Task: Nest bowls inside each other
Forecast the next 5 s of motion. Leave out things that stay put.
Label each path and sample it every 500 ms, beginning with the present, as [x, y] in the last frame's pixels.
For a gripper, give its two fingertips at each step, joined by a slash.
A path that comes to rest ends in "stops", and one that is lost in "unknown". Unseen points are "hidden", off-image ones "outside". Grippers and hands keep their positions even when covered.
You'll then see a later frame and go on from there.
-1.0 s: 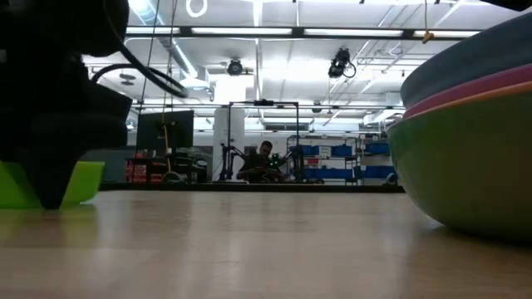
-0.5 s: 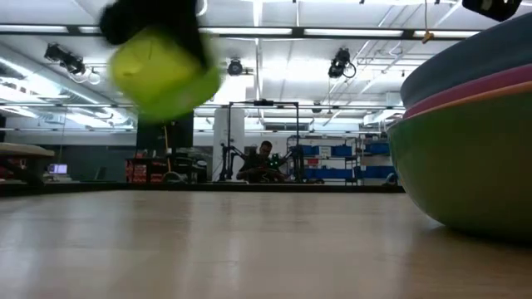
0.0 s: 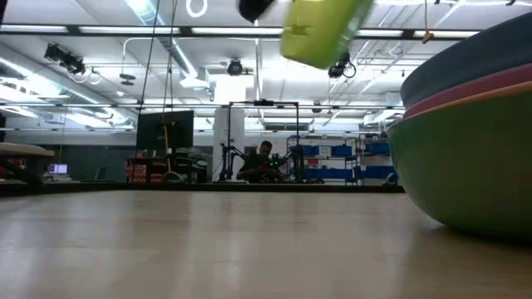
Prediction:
lime green bowl: [327, 22] [406, 31] [463, 29] [503, 45] hidden hidden hidden hidden hidden hidden hidden
robot's left gripper: outside outside outside outside outside outside outside outside [144, 12]/outside [143, 51]/[138, 38] [139, 90]/[133, 82]
robot's right gripper: outside outside outside outside outside outside outside outside outside outside [450, 22]/[432, 33]

